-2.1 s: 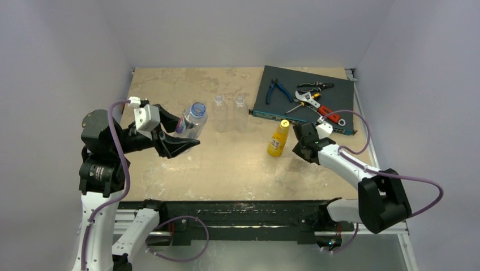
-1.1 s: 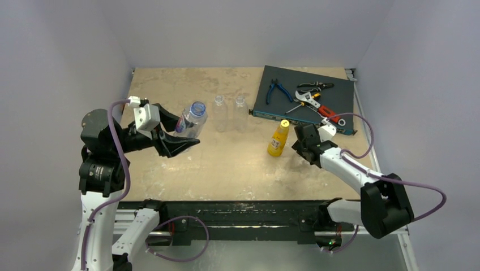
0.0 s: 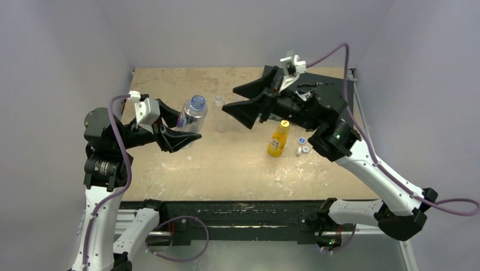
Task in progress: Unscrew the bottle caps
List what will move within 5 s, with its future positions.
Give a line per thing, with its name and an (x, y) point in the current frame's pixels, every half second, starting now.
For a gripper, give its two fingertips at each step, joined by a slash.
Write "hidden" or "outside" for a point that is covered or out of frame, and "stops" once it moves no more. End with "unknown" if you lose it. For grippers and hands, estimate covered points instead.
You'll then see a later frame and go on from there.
clear plastic bottle with blue neck ring: (191, 119) (190, 119) (192, 120) (214, 124) (230, 138) (233, 140) stops
robot's left gripper: (197, 119)/(201, 133) (197, 120)/(201, 133) (196, 116)/(203, 139) (186, 113)/(201, 134) (179, 112)/(197, 131) stops
robot's right gripper: (224, 105)/(234, 89) (192, 109)/(200, 90) (184, 103)/(189, 95) (202, 102)/(210, 96) (220, 120)/(227, 116) (222, 119)/(230, 117) (229, 123)/(236, 121) (227, 124)/(241, 120) (225, 120)/(242, 116) (230, 95)/(254, 93) (272, 108)/(294, 110)

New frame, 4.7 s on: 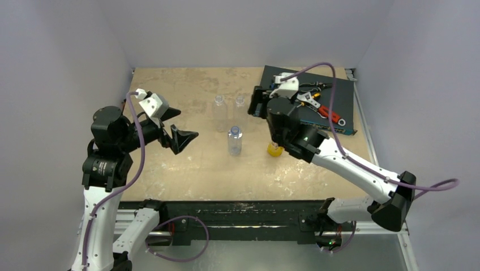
yellow bottle with yellow cap: (278, 139) (278, 139) (278, 139) (275, 128) (268, 112) (254, 126) (229, 142) (208, 143) (195, 142) (194, 142) (187, 124)
robot's left gripper: (181, 111)/(198, 132) (181, 111)/(198, 132) (181, 110)/(198, 131) (182, 111)/(199, 132) (192, 96)/(206, 116) (194, 92)/(205, 116) (203, 122)/(202, 150) (204, 134)/(202, 160) (203, 143)/(200, 167) (203, 143)/(202, 159) (188, 117)/(197, 133)
robot's right gripper: (253, 95)/(276, 96) (272, 113)/(294, 115) (276, 122)/(290, 123) (280, 119)/(288, 119) (273, 90)/(281, 89) (262, 102)/(270, 99) (247, 124)/(250, 116) (208, 136)/(209, 128) (203, 129)/(202, 118) (199, 130)/(198, 117) (188, 96)/(202, 82)

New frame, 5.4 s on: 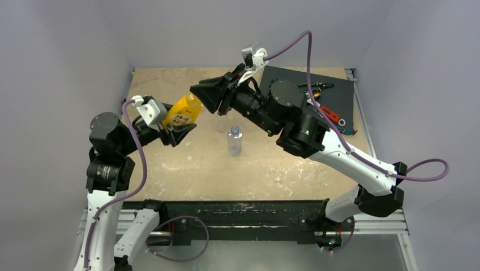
yellow bottle with yellow cap: (182, 114) (187, 111) (192, 131) (189, 126) (182, 107) (183, 106) (183, 106) (184, 106) (187, 114) (189, 123) (184, 111)
robot's left gripper: (184, 108)/(195, 122) (192, 109)/(200, 123) (198, 123)/(199, 142) (196, 122)/(199, 137) (184, 102)/(192, 114) (184, 102)/(193, 113) (185, 102)/(193, 113) (185, 102)/(193, 113) (192, 108)/(198, 121) (198, 123)/(199, 138) (183, 103)/(192, 116)
robot's right gripper: (193, 85)/(200, 80) (192, 80)/(199, 75) (205, 109)/(205, 97) (196, 108)/(200, 83) (193, 74)/(211, 62) (188, 65)/(204, 59) (188, 66)/(199, 62) (188, 70)/(195, 67) (192, 83)/(196, 76) (196, 112)/(194, 100) (193, 78)/(205, 59)

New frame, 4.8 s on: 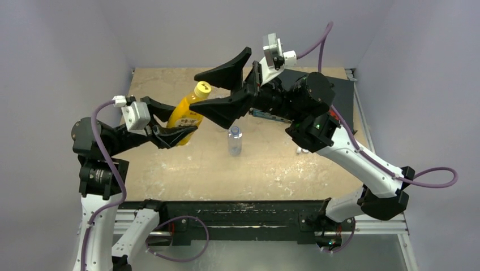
yellow bottle with yellow cap: (187, 115) (179, 102) (178, 98) (177, 109) (177, 114) (178, 115) (180, 119) (182, 139) (182, 129) (172, 113) (170, 111)
robot's left gripper: (191, 110)/(197, 124) (178, 97)/(188, 108) (178, 96)/(188, 107) (179, 93)/(198, 120) (189, 103)/(194, 111) (188, 104)/(195, 114) (191, 106)/(197, 117) (197, 128)/(197, 142) (196, 118)/(198, 131) (180, 100)/(188, 111) (177, 97)/(186, 107)
robot's right gripper: (191, 104)/(195, 76) (189, 73)/(203, 61) (186, 72)/(193, 67) (182, 84)/(189, 79) (180, 90)/(187, 84) (174, 84)/(183, 78) (175, 85)/(182, 79) (182, 119)/(181, 107) (189, 118)/(191, 85) (170, 78)/(192, 64) (172, 78)/(190, 68)

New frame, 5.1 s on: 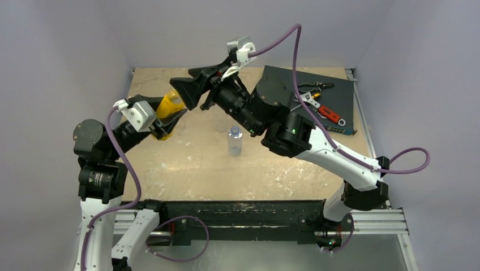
yellow bottle with yellow cap: (169, 111) (171, 111) (174, 114) (182, 128) (182, 132) (172, 118) (172, 114) (172, 114) (172, 114) (175, 119) (180, 125)
robot's left gripper: (177, 97)/(186, 107) (177, 96)/(186, 106) (183, 101)/(190, 112) (197, 126)/(197, 140) (196, 121)/(197, 134) (183, 104)/(190, 115) (179, 101)/(187, 111) (179, 101)/(187, 111) (179, 100)/(187, 111) (179, 100)/(187, 111) (184, 103)/(191, 114)
robot's right gripper: (172, 78)/(189, 69) (172, 80)/(181, 75) (176, 88)/(182, 83) (189, 121)/(189, 110) (200, 123)/(200, 93) (166, 87)/(191, 72) (177, 83)/(193, 75) (175, 84)/(193, 76) (176, 84)/(189, 78) (176, 83)/(186, 78) (180, 84)/(188, 79)

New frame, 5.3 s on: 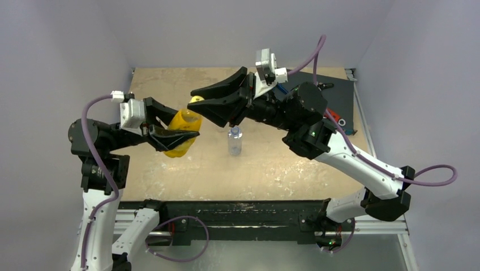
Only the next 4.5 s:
yellow bottle with yellow cap: (183, 130) (182, 138) (174, 122) (170, 111) (170, 111) (170, 111) (175, 116) (185, 127) (183, 132) (180, 124)
robot's left gripper: (196, 116)/(199, 129) (196, 127)/(197, 141) (186, 106)/(192, 118) (177, 98)/(186, 109) (178, 98)/(186, 109) (178, 98)/(186, 109) (183, 101)/(190, 111) (199, 114)/(200, 126) (197, 124)/(197, 137) (186, 108)/(191, 120)
robot's right gripper: (188, 105)/(191, 95) (192, 125)/(190, 103) (171, 79)/(196, 62) (171, 81)/(185, 76) (175, 78)/(184, 75) (174, 79)/(184, 75) (178, 81)/(186, 78) (196, 95)/(199, 87) (199, 112)/(198, 101) (192, 99)/(204, 67)

